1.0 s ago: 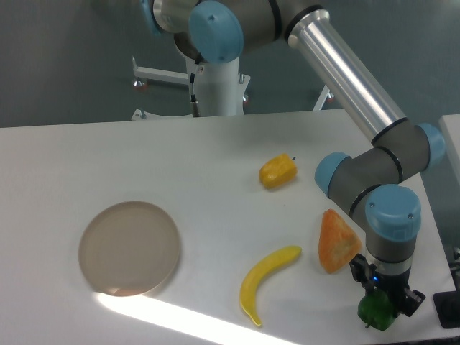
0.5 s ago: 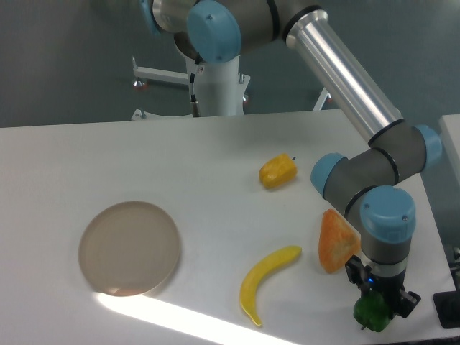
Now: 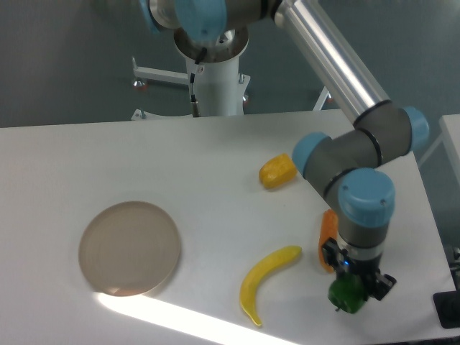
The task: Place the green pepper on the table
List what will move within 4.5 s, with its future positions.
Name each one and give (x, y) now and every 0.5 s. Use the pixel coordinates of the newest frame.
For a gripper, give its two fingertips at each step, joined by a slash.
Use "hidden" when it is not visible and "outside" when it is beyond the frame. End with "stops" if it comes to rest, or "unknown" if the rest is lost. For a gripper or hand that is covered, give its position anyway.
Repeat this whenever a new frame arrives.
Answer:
green pepper: (349, 292) (311, 259) (280, 229) (259, 218) (245, 213) (239, 212) (239, 213) (239, 213) (241, 213) (244, 213)
gripper: (362, 294)/(347, 283) (326, 260)/(312, 250) (289, 228)/(276, 218) (270, 221)/(259, 211) (254, 213)/(244, 204) (248, 213)/(238, 203) (248, 214)/(238, 204) (252, 216)/(237, 201) (259, 219)/(233, 194) (277, 220)/(249, 196)

